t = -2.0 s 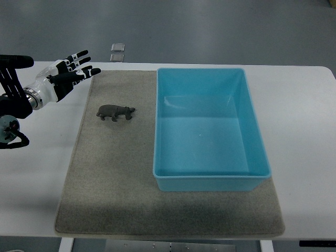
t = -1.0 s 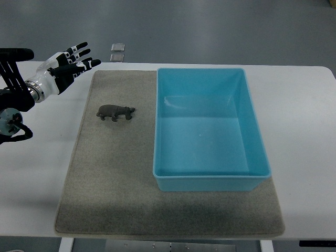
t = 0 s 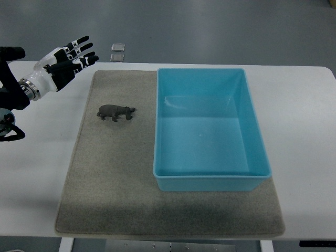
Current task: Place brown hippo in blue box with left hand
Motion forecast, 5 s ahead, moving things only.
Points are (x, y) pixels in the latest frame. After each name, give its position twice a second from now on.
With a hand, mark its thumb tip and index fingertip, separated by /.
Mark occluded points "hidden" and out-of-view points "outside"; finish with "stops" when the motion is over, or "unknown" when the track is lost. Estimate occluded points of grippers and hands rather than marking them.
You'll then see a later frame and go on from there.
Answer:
brown toy hippo: (116, 112) (116, 112) (116, 112) (116, 112) (116, 112) (116, 112) (116, 112) (116, 112) (116, 113) (116, 108) (117, 97)
black and white robot hand: (98, 58)/(89, 37) (106, 77)/(99, 44) (103, 101)/(106, 59) (103, 110)/(112, 71) (103, 115)/(117, 80) (105, 117)/(119, 93) (106, 117)/(120, 96) (107, 117)/(119, 99) (108, 118)/(119, 103) (109, 113)/(118, 101) (109, 102)/(119, 90)

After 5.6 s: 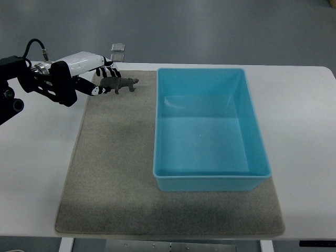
brown toy hippo: (118, 85) (155, 83) (186, 89) (199, 115) (194, 135) stops
black and white robot hand: (110, 90)/(120, 77) (146, 88)/(158, 74) (176, 93)/(190, 79) (188, 115)/(206, 99) (183, 121)/(213, 88) (175, 103)/(197, 57) (162, 76)/(166, 25) (134, 59)/(123, 19) (114, 57)/(98, 27) (103, 57)/(86, 32) (92, 57)/(74, 36)

